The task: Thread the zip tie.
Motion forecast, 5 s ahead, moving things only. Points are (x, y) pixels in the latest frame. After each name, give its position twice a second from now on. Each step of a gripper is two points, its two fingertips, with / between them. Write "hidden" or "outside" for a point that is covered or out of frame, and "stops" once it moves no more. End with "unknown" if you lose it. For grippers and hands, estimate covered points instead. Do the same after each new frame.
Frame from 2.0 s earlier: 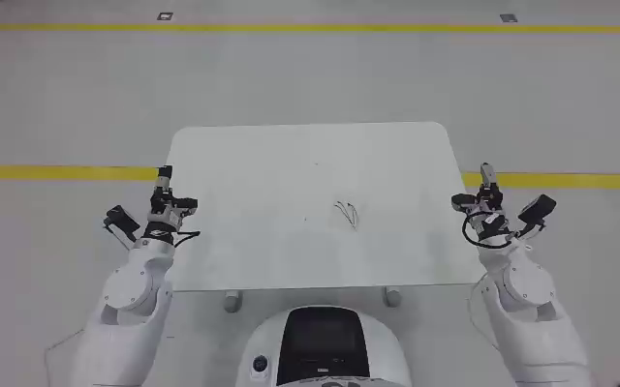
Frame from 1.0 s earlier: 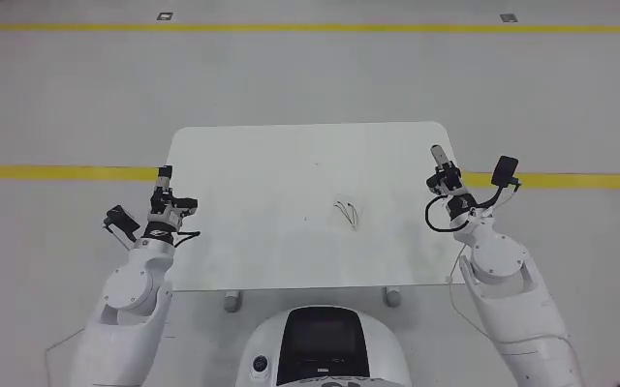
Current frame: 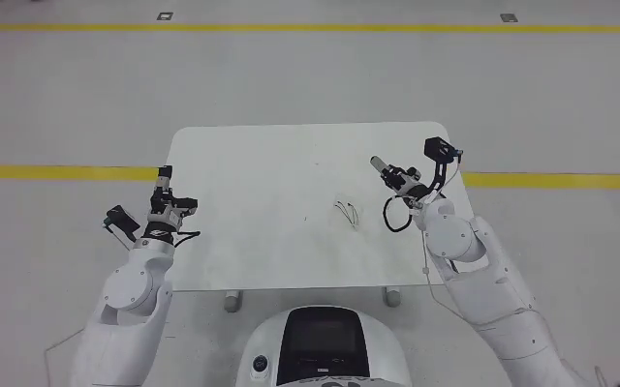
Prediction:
robot's right gripper: (370, 159)/(405, 176) (369, 158)/(404, 176) (356, 165)/(397, 175) (329, 181)/(377, 176) (326, 184)/(374, 175) (319, 203)/(365, 188) (317, 217)/(361, 201) (319, 211)/(362, 194) (317, 211)/(360, 195) (327, 208)/(366, 193) (342, 211)/(343, 211)

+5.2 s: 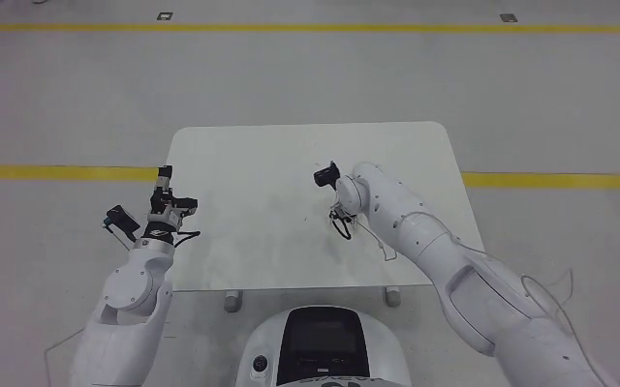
black zip tie: (346, 216) (346, 216) (346, 217) (346, 219) (346, 220) (345, 221) (344, 221) (342, 218) (341, 216) (333, 206) (321, 191)
robot's right gripper: (341, 217)/(341, 217) (341, 228)/(341, 228) (339, 223)/(341, 222) (343, 223)/(343, 223) (338, 223)/(346, 220) (336, 224)/(343, 221) (335, 226)/(345, 222) (341, 225)/(342, 224) (344, 221)/(344, 220) (343, 214)/(343, 214) (319, 189)/(319, 189)

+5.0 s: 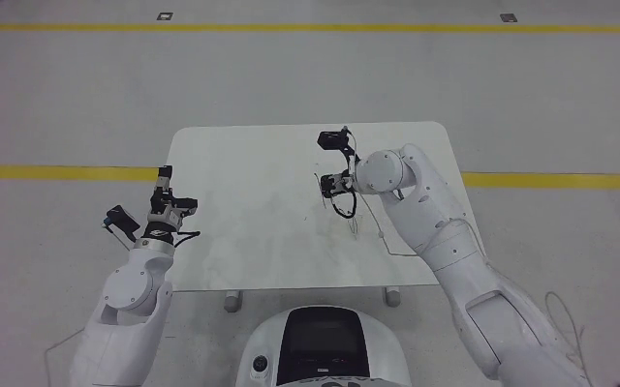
black zip tie: (321, 191) (311, 183) (299, 166) (304, 164) (305, 159) (294, 158) (282, 158) (274, 159) (269, 161) stops
robot's left gripper: (188, 201)/(165, 167) (188, 201)/(165, 167) (188, 201)/(165, 167) (190, 199)/(179, 168) (185, 191)/(205, 171) (200, 177)/(255, 187) (204, 171)/(262, 189) (219, 164)/(273, 189) (222, 160)/(273, 186) (226, 156)/(275, 185) (236, 156)/(272, 179)
robot's right gripper: (319, 189)/(319, 189) (308, 178)/(308, 179) (298, 165)/(299, 165) (307, 162)/(308, 162) (308, 157)/(308, 157) (290, 156)/(290, 156) (283, 155)/(283, 156) (271, 160)/(272, 160) (269, 161)/(269, 161) stops

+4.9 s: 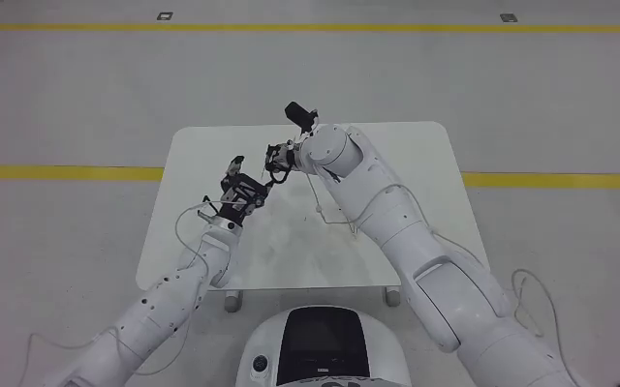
black zip tie: (265, 163) (264, 163) (265, 164) (264, 164) (263, 164) (261, 164) (261, 165) (263, 168) (258, 176) (254, 188) (256, 193)
robot's left gripper: (231, 155)/(274, 182) (251, 161)/(266, 171) (260, 166)/(261, 166) (260, 167)/(260, 167) (266, 169)/(267, 169) (252, 166)/(252, 166) (245, 158)/(246, 158) (258, 173)/(258, 173) (252, 176)/(252, 176) (246, 191)/(246, 190) (243, 196)/(243, 195)
robot's right gripper: (265, 160)/(266, 160) (265, 158)/(266, 158) (266, 159)/(267, 159) (264, 144)/(289, 161) (268, 131)/(303, 161) (287, 130)/(318, 160) (289, 131)/(319, 162) (291, 141)/(317, 170) (295, 146)/(315, 176) (297, 153)/(309, 185) (293, 156)/(293, 191)

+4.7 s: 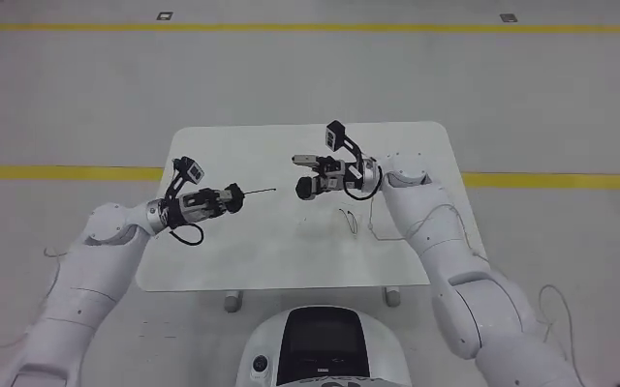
robot's left gripper: (244, 194)/(244, 194) (246, 195)/(246, 195) (246, 192)/(246, 192) (244, 191)/(243, 191) (246, 190)/(245, 190) (247, 189)/(247, 189) (246, 189)/(245, 189) (251, 204)/(228, 175) (256, 211)/(228, 175) (261, 210)/(235, 174) (262, 204)/(245, 178)
robot's right gripper: (295, 156)/(297, 191) (292, 158)/(289, 193) (293, 156)/(284, 193) (285, 167)/(281, 190) (281, 176)/(280, 188) (279, 178)/(279, 184) (276, 181)/(276, 182) (277, 183)/(277, 184) (267, 185)/(267, 186) (262, 190)/(262, 190) (263, 193)/(263, 194)

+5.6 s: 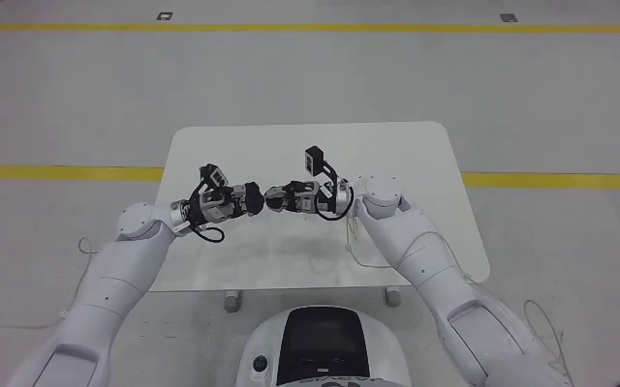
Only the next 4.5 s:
black zip tie: (246, 199) (246, 199) (245, 199) (243, 196) (233, 187) (226, 179) (226, 179) (226, 179) (226, 179) (249, 182)
robot's left gripper: (264, 199)/(256, 185) (265, 196)/(261, 189) (264, 194)/(264, 194) (260, 194)/(260, 194) (241, 172)/(241, 172) (238, 171)/(238, 171) (238, 171)/(238, 171) (238, 171)/(238, 171) (238, 171)/(238, 171) (262, 176)/(262, 176)
robot's right gripper: (265, 195)/(265, 195) (267, 195)/(267, 196) (267, 194)/(268, 195) (286, 165)/(286, 202) (288, 163)/(287, 204) (288, 163)/(287, 204) (288, 167)/(303, 200) (303, 177)/(334, 199) (312, 180)/(354, 190) (311, 180)/(354, 190)

